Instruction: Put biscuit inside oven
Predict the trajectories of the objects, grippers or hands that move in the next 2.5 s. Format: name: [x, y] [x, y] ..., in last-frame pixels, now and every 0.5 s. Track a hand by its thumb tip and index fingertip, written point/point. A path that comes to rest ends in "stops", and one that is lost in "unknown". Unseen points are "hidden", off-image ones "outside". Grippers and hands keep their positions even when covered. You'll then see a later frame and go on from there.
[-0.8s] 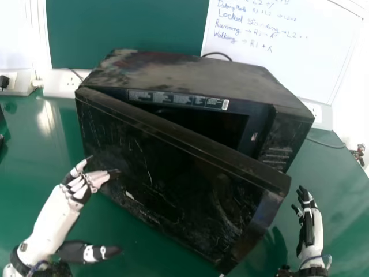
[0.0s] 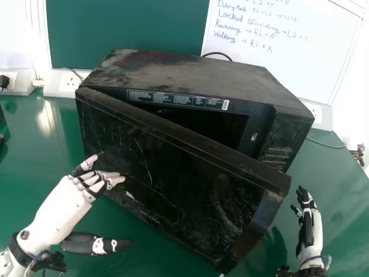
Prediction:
black microwave oven door: [176, 175] [176, 175] [178, 169] [179, 158] [177, 148] [174, 140]
left robot hand: [132, 244]/[133, 178] [138, 239]/[141, 178] [140, 236]/[145, 176] [139, 231]/[145, 173] [138, 226]/[144, 171] [139, 218]/[146, 166]

